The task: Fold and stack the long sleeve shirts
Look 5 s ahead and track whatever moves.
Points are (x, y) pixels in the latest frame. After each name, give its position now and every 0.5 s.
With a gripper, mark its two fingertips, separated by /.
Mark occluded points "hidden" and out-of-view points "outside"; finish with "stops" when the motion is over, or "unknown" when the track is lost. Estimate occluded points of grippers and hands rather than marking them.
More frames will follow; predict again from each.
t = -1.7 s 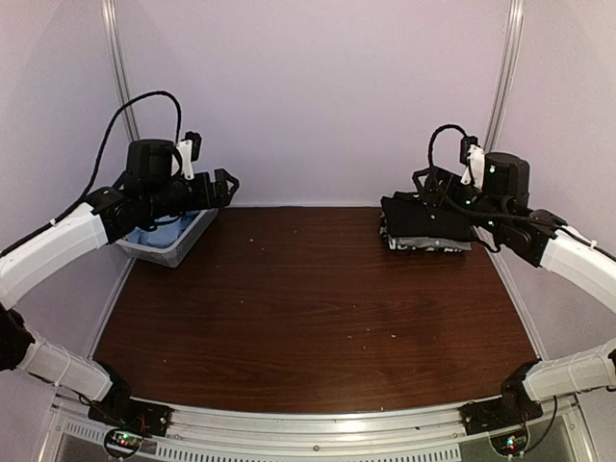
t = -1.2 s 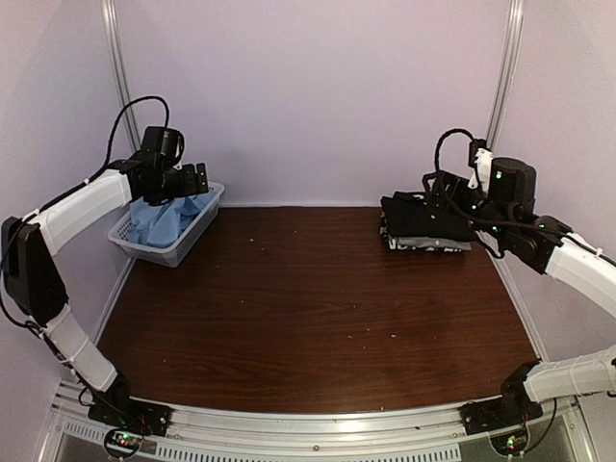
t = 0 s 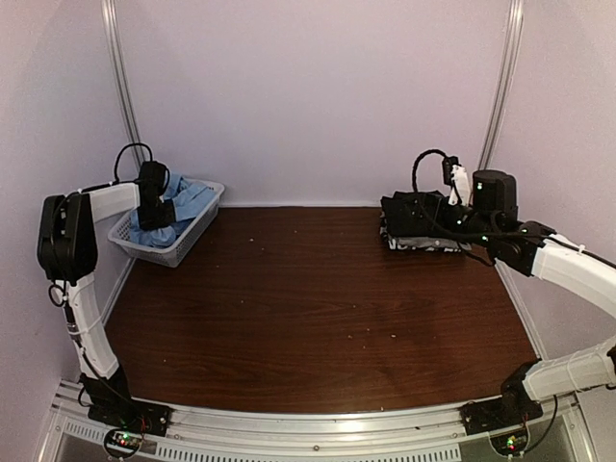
light blue long-sleeve shirt: (170, 215) (172, 212) (203, 217) (251, 264) (282, 296) (283, 304) (285, 310) (285, 310) (285, 310) (289, 307) (362, 313)
robot's left gripper: (162, 223)/(162, 223) (170, 157)/(171, 157) (248, 120)/(248, 121) (313, 126)/(313, 127) (343, 209)/(371, 226) (276, 216)/(313, 225) (251, 254)/(282, 259) (287, 270)/(320, 281) (332, 293)/(366, 312) (356, 303)/(356, 303) (434, 260)/(434, 260)
robot's right gripper: (402, 203)/(432, 208) (399, 205)/(429, 209) (399, 204)/(429, 209) (403, 196)/(435, 201) (417, 188)/(450, 195) (394, 207)/(427, 208) (347, 271)/(377, 263) (365, 271)/(397, 267) (395, 256)/(428, 259) (395, 256)/(428, 260) (441, 221)/(470, 236)

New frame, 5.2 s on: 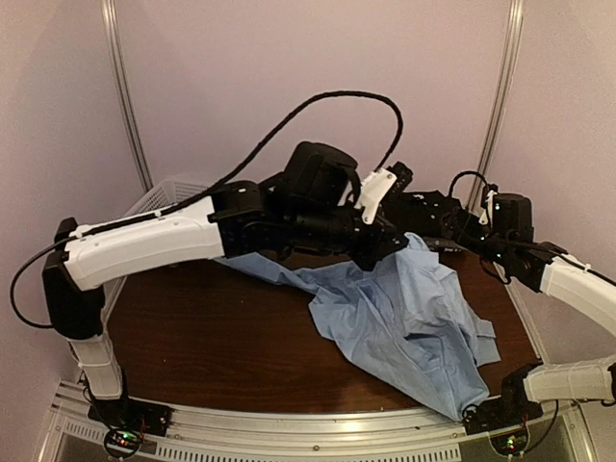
light blue long-sleeve shirt: (400, 316) (323, 317) (313, 328) (314, 323) (329, 287) (374, 199) (330, 314) (325, 320) (325, 320) (324, 320) (317, 324)
robot's left gripper: (402, 240)/(403, 241) (274, 264)/(275, 264) (275, 265)/(276, 265) (277, 260)/(277, 260) (317, 213)/(318, 213) (277, 118)/(277, 118) (238, 232)/(240, 232) (211, 236)/(241, 229) (278, 280)/(309, 281) (271, 312)/(302, 316) (248, 318)/(280, 326)
robot's right gripper: (442, 218)/(471, 233) (405, 243)/(434, 249) (362, 287)/(388, 285) (350, 294)/(352, 294) (394, 197)/(394, 197) (465, 70)/(465, 70) (348, 192)/(359, 192) (354, 219)/(380, 217) (343, 268)/(364, 264) (346, 301)/(367, 297) (362, 324)/(385, 320)

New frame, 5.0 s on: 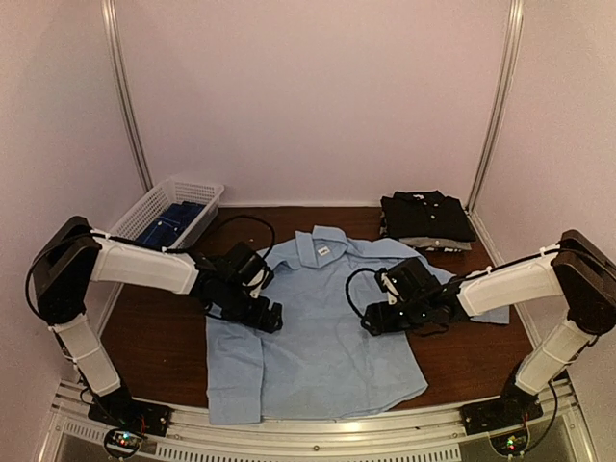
light blue long-sleeve shirt: (318, 324) (310, 324) (309, 324) (309, 324) (308, 323) (306, 321) (304, 320) (304, 320) (300, 328) (295, 336) (295, 336)
robot's left gripper: (248, 318)/(280, 326) (206, 304)/(239, 312) (243, 269)/(272, 278) (249, 255)/(274, 264) (245, 237)/(246, 238) (233, 223)/(252, 224) (234, 216)/(261, 218) (259, 303)/(282, 307) (233, 321)/(257, 325) (213, 317)/(237, 321) (232, 297)/(257, 300)
robot's right gripper: (362, 324)/(385, 320) (369, 320)/(394, 317) (354, 291)/(379, 289) (351, 291)/(376, 289) (348, 286)/(372, 284) (342, 277)/(366, 276) (339, 271)/(362, 269) (336, 280)/(357, 277) (340, 305)/(361, 300) (349, 306)/(373, 301) (313, 266)/(336, 260)

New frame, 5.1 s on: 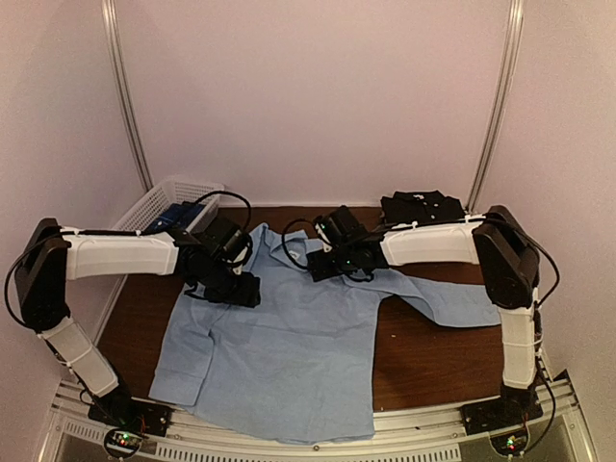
light blue long-sleeve shirt: (295, 336) (295, 336) (298, 331) (302, 324) stops
robot's left gripper: (234, 299)/(259, 301) (239, 304)/(264, 307) (235, 315)/(259, 317) (231, 318)/(256, 321) (232, 318)/(257, 320) (244, 326)/(269, 330) (233, 340)/(258, 345) (220, 348)/(245, 353) (242, 305)/(268, 308) (265, 297)/(290, 302) (257, 299)/(281, 303)
robot's right gripper: (310, 268)/(334, 261) (302, 269)/(324, 263) (322, 239)/(324, 239) (329, 219)/(350, 218) (306, 228)/(322, 224) (303, 252)/(311, 250) (319, 224)/(333, 226) (319, 204)/(339, 207) (326, 222)/(348, 222) (362, 259)/(381, 260) (376, 248)/(394, 249)

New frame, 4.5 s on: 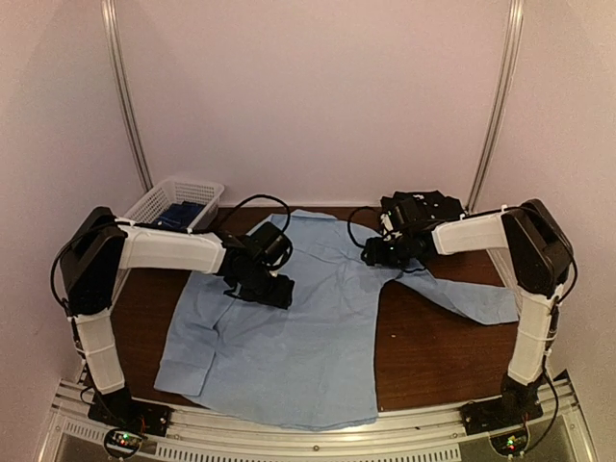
light blue long-sleeve shirt: (300, 320) (301, 320) (301, 320) (301, 320) (302, 319) (304, 317) (324, 314) (321, 312) stops
robot's left gripper: (265, 297)/(290, 302) (254, 299)/(278, 303) (211, 297)/(237, 299) (196, 320)/(223, 323) (205, 309)/(206, 309) (179, 265)/(179, 265) (185, 256)/(185, 256) (166, 266)/(175, 262) (172, 244)/(199, 238) (246, 281)/(272, 279) (234, 290)/(261, 286)
robot's right gripper: (363, 256)/(382, 258) (376, 247)/(395, 248) (347, 254)/(368, 251) (323, 305)/(344, 297) (328, 320)/(349, 310) (336, 320)/(356, 311) (364, 311)/(384, 305) (350, 305)/(372, 299) (354, 288)/(377, 283) (390, 268)/(414, 269) (442, 257)/(464, 266)

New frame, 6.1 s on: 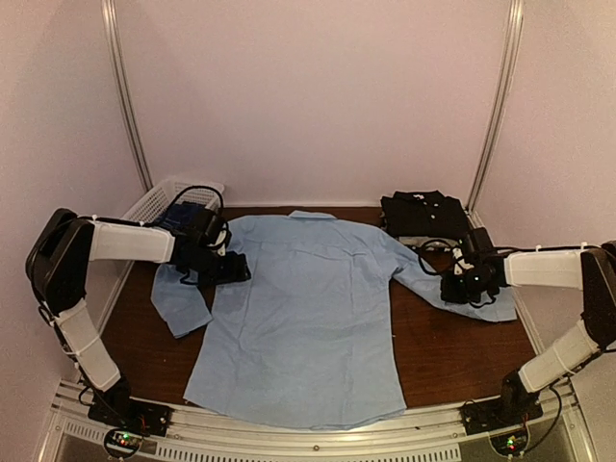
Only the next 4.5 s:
robot's left gripper: (225, 281)/(250, 277) (225, 268)/(251, 264) (225, 267)/(251, 262) (228, 261)/(254, 256) (241, 245)/(265, 241) (263, 248)/(288, 248) (289, 254)/(315, 263) (305, 261)/(326, 252) (320, 264)/(333, 242) (321, 247)/(337, 228)
robot's right gripper: (441, 294)/(442, 295) (395, 244)/(395, 244) (374, 253)/(397, 253) (389, 298)/(415, 292) (405, 302)/(405, 302) (366, 235)/(366, 235) (336, 227)/(336, 227) (335, 220)/(335, 220) (335, 217)/(335, 217) (334, 224)/(334, 224)

